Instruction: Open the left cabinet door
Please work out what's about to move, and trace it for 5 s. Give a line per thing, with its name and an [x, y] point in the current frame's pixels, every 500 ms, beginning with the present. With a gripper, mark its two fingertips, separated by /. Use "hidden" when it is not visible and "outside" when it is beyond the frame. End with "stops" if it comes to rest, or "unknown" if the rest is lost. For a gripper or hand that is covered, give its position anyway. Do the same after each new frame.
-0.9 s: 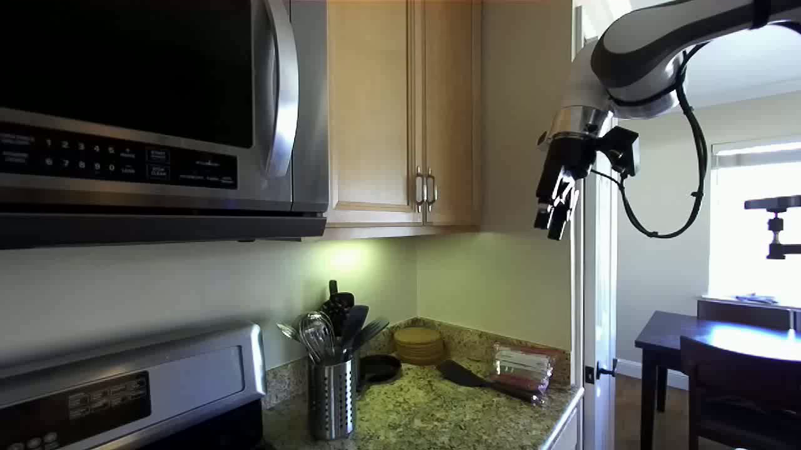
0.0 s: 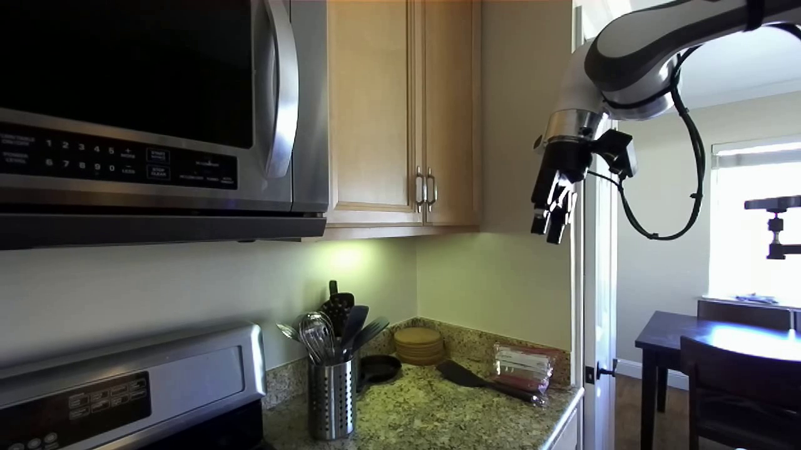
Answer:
gripper: [552, 242]/[538, 234] [515, 236]/[494, 230] [476, 220]/[454, 218] [467, 220]/[445, 219] [467, 219]/[445, 218] [467, 219]/[445, 218] [449, 203]/[428, 203] [437, 195]/[418, 197] [435, 195]/[420, 198] [429, 200]/[419, 201] [424, 201]/[421, 201]

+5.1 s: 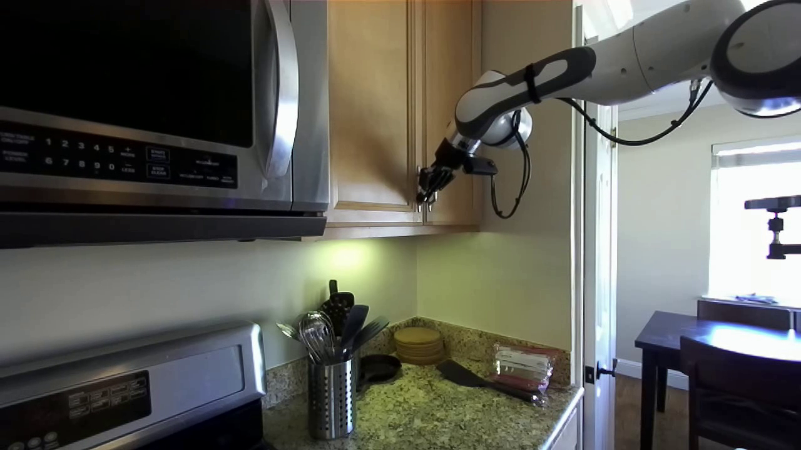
light wooden cabinet door with metal handle: [374, 110] [375, 110] [384, 111] [398, 112] [408, 112] [409, 112] [411, 112] [411, 112] [411, 112] [401, 112] [386, 112]
gripper: [424, 201]/[421, 201] [425, 201]/[422, 201] [440, 199]/[437, 200] [465, 195]/[461, 196] [484, 178]/[483, 179] [519, 182]/[521, 179] [525, 191]/[520, 188] [487, 192]/[475, 196] [472, 194]/[459, 199] [454, 188]/[441, 191] [459, 197]/[445, 199]

